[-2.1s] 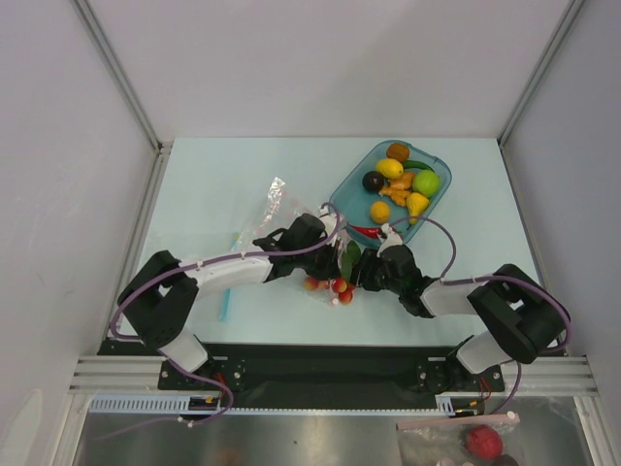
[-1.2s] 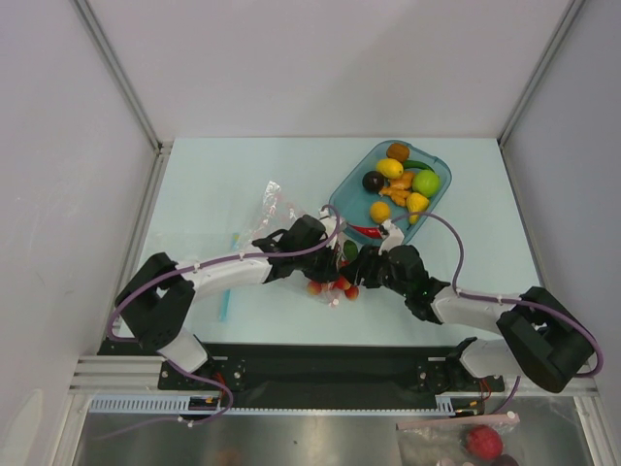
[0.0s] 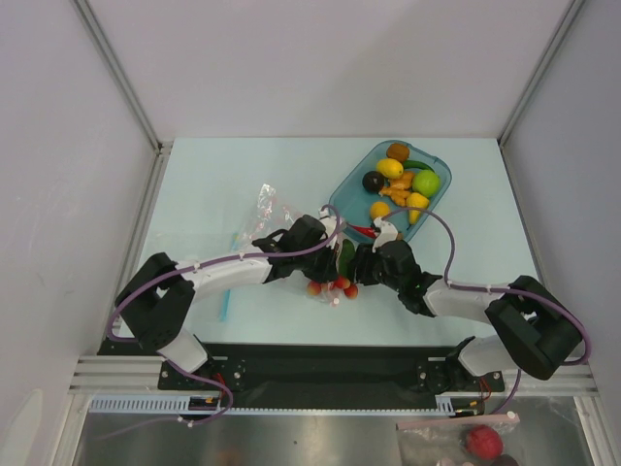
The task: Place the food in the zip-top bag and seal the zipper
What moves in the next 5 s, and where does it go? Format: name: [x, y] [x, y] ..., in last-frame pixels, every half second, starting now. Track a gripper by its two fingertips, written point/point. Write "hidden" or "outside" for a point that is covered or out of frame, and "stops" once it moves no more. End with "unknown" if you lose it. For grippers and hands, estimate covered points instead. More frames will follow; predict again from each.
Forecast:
clear zip-top bag: [294, 246] [292, 251] [290, 269] [287, 273] [287, 270] [288, 263] [288, 264] [288, 262] [291, 248] [290, 246] [288, 245]
red lychee bunch with leaves: [335, 278] [331, 281] [327, 287] [316, 292] [315, 291] [322, 289] [323, 287] [320, 285] [315, 284] stops
robot's left gripper: [337, 278]/[337, 278] [337, 278]/[337, 278] [341, 284]/[341, 284] [335, 270]/[335, 270] [338, 269]/[338, 269] [332, 274]/[332, 274] [331, 273]/[331, 273] [332, 275]/[332, 275] [337, 277]/[337, 277] [328, 276]/[328, 276] [321, 269]/[321, 269]
robot's right gripper: [342, 268]/[353, 267] [337, 268]/[347, 266] [334, 270]/[343, 267] [325, 285]/[332, 283] [321, 284]/[332, 280] [333, 278]/[355, 273] [345, 292]/[362, 291] [337, 288]/[345, 287] [323, 287]/[325, 287] [344, 287]/[344, 287] [352, 291]/[352, 291]

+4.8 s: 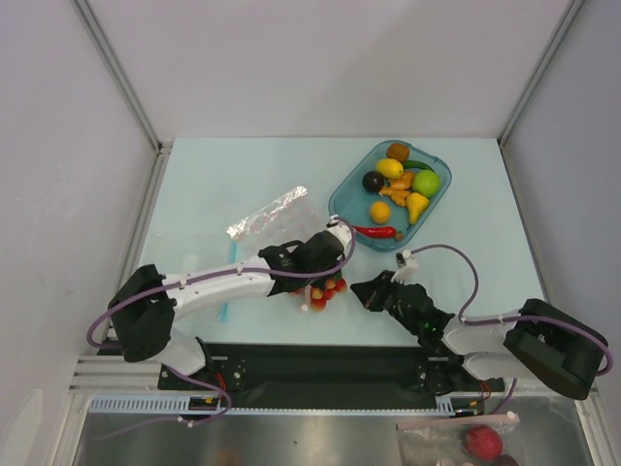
clear zip-top bag: [289, 245] [286, 245] [287, 246] [291, 251] [294, 253] [295, 254] [295, 254] [291, 258] [298, 258] [308, 257] [323, 251]
red lychee bunch with leaves: [318, 284] [313, 280] [312, 280] [319, 286] [324, 292] [326, 295] [328, 297] [327, 297] [332, 292] [338, 292] [348, 285]
robot's left gripper: [324, 272]/[324, 272] [322, 272]/[322, 272] [324, 278]/[324, 278] [334, 284]/[334, 284] [336, 283]/[336, 283] [337, 281]/[337, 281] [339, 284]/[339, 284] [341, 284]/[341, 284] [340, 282]/[340, 282] [353, 277]/[353, 277] [358, 266]/[358, 266]
robot's right gripper: [352, 285]/[352, 285] [331, 288]/[331, 288] [325, 289]/[325, 289] [325, 285]/[325, 285] [330, 273]/[330, 273] [334, 277]/[339, 277] [338, 273]/[349, 276] [332, 270]/[337, 272] [334, 265]/[334, 265] [343, 262]/[343, 262] [345, 253]/[345, 253]

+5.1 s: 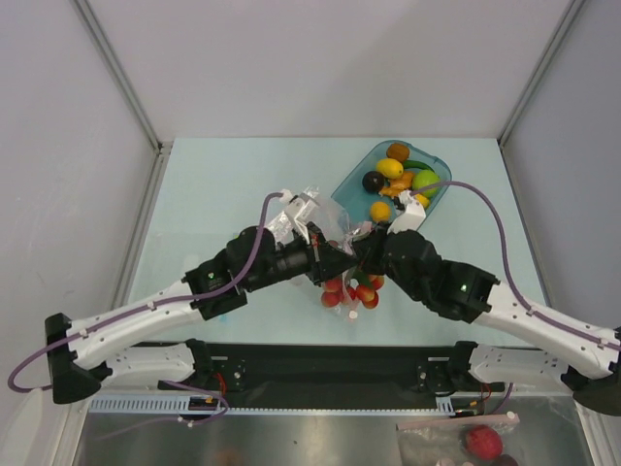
clear zip-top bag: [328, 249] [383, 262] [388, 260] [377, 267] [345, 270] [319, 249] [305, 238] [301, 229] [303, 232] [312, 234] [315, 232]
red lychee bunch with leaves: [351, 282] [418, 292] [420, 290] [405, 290] [377, 282] [356, 258] [340, 246] [335, 234] [336, 238] [344, 242] [336, 242]
robot's left gripper: [359, 261]/[359, 261] [420, 287]/[420, 287] [426, 284]/[426, 284] [417, 273]/[417, 273] [391, 260]/[391, 260] [363, 229]/[363, 229] [350, 209]/[350, 209] [339, 201]/[339, 201] [340, 206]/[340, 206] stops
robot's right gripper: [351, 244]/[351, 244] [417, 257]/[417, 257] [430, 261]/[430, 261] [405, 244]/[420, 249] [400, 234]/[427, 242] [403, 254]/[428, 263] [390, 273]/[390, 273] [358, 263]/[358, 263] [363, 208]/[363, 208] [375, 212]/[382, 218] [381, 229]/[397, 236]

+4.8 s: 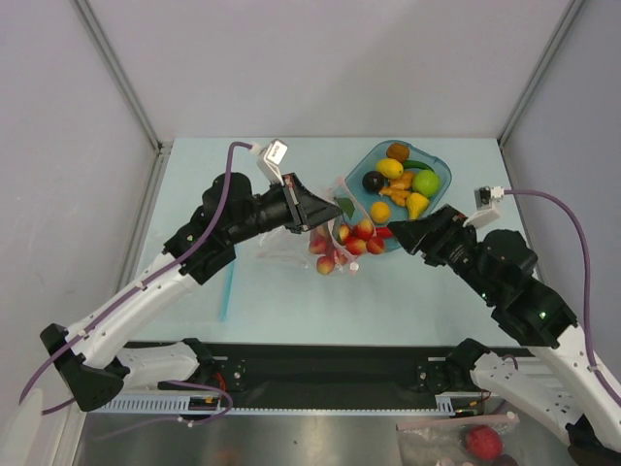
clear zip-top bag: [318, 231] [309, 235] [324, 231] [335, 242] [327, 233] [323, 235] [321, 236] [315, 231] [311, 229] stops
red lychee bunch with leaves: [345, 240] [317, 246] [330, 248] [330, 265] [317, 261] [314, 256] [313, 254] [310, 254] stops
robot's left gripper: [341, 209]/[341, 209] [342, 210]/[342, 210] [344, 212]/[344, 212] [339, 219]/[339, 219] [319, 211]/[319, 211] [293, 203]/[293, 203] [301, 213]/[301, 213] [279, 211]/[279, 211] [277, 205]/[277, 205] stops
robot's right gripper: [388, 223]/[405, 230] [342, 243]/[352, 246] [325, 237]/[343, 239] [358, 236]/[377, 235] [364, 236]/[388, 236] [377, 209]/[397, 212] [364, 197]/[389, 202] [367, 200]/[388, 195] [377, 189]/[401, 196] [370, 198]/[396, 203] [374, 211]/[393, 214]

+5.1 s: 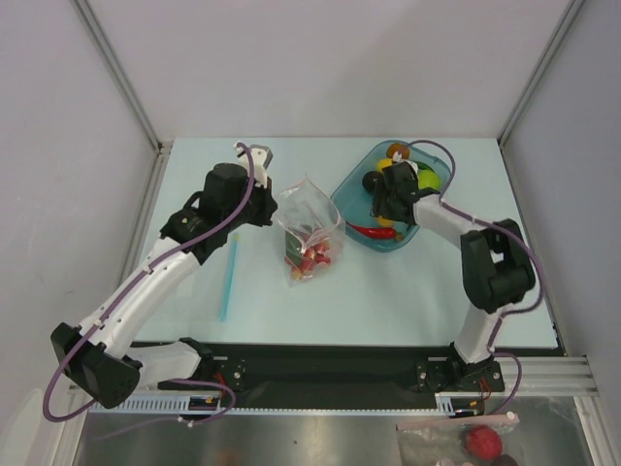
clear zip-top bag: [310, 229] [312, 232] [316, 240] [314, 239] [313, 233] stops
small orange: [385, 217] [362, 201] [333, 224] [333, 230] [326, 222] [322, 219] [320, 219] [318, 219] [317, 219] [314, 229] [313, 231]
dark purple mangosteen: [374, 182] [374, 182] [374, 182] [374, 182] [374, 182] [374, 182] [373, 181] [372, 181] [371, 192] [363, 192] [330, 204]
yellow mango: [389, 168] [389, 168] [389, 168] [389, 168] [389, 168] [389, 168] hidden hidden hidden [372, 180] [368, 183]
brown kiwi: [398, 152] [398, 152] [398, 152] [398, 152] [398, 152] [398, 152] hidden hidden hidden [384, 165] [384, 165]
robot's left gripper: [276, 205]/[276, 205] [284, 210]/[284, 210] [304, 225]/[304, 225] [306, 220]/[306, 220] [288, 216]/[288, 216] [281, 211]/[281, 211] stops
robot's right gripper: [376, 212]/[395, 215] [357, 204]/[378, 197] [319, 230]/[339, 216] [318, 220]/[350, 206] [351, 202]/[383, 194] [383, 194]/[413, 202] [371, 172]/[398, 181] [366, 170]/[388, 180] [366, 184]/[383, 190] [359, 183]/[378, 187] [321, 204]/[341, 196]

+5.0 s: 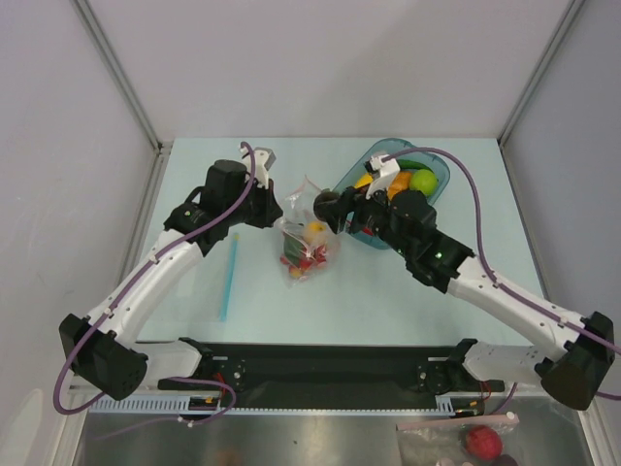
small orange: [313, 231] [313, 229] [312, 229] [310, 228] [310, 228] [310, 228] [312, 227] [313, 229] [319, 232] [327, 238] [335, 241]
dark purple mangosteen: [327, 205] [309, 206] [296, 216] [293, 217] [293, 217] [293, 217] [294, 217] [297, 218] [300, 219] [308, 224] [303, 225]
yellow mango: [368, 183] [371, 183] [369, 187] [367, 185] [366, 185] [364, 185] [368, 182] [363, 193] [365, 198] [338, 209] [323, 224]
robot's left gripper: [281, 212]/[281, 212] [283, 210]/[283, 210] [282, 208]/[282, 208] [280, 207]/[280, 207] [280, 207]/[280, 207] [278, 206]/[278, 206] [283, 207]/[283, 207] [293, 189]/[293, 189] [300, 199]/[300, 199] [313, 208]/[313, 208] [310, 206]/[310, 206]
robot's right gripper: [320, 205]/[339, 196] [292, 207]/[323, 195] [348, 174]/[381, 174] [371, 165]/[396, 181] [364, 170]/[382, 191] [366, 176]/[375, 190] [372, 158]/[383, 171] [359, 183]/[373, 192] [362, 188]/[380, 187] [327, 206]/[346, 200] [313, 213]/[345, 204]

